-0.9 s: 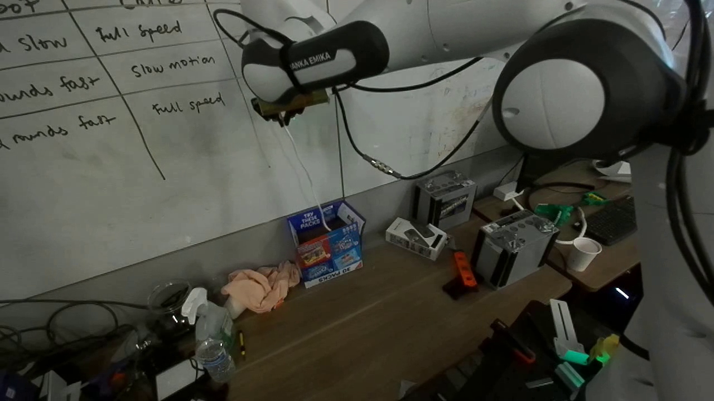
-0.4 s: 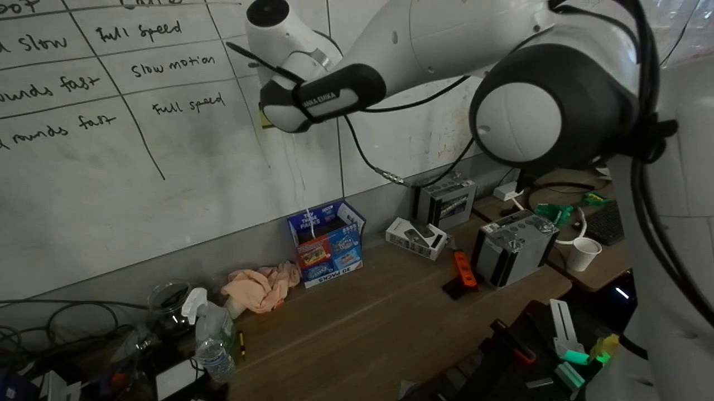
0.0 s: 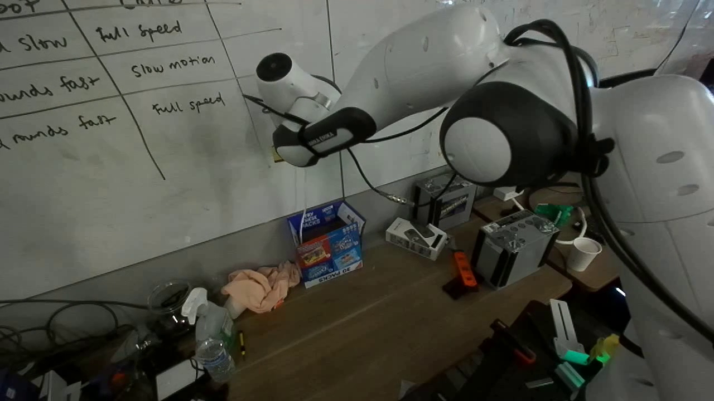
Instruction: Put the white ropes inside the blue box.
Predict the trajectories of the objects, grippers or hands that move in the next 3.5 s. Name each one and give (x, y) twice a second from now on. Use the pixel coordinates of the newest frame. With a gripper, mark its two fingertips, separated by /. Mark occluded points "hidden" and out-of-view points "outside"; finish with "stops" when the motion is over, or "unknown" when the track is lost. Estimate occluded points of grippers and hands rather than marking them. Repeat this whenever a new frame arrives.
white rope: (303, 207) (317, 221) hidden hidden hidden hidden hidden hidden
gripper: (306, 151)/(301, 152) (318, 170)/(314, 171) (327, 178)/(315, 181) (343, 179)/(318, 189) (371, 151)/(347, 166) (403, 153)/(381, 167) (443, 183)/(420, 198) (457, 201)/(435, 217)

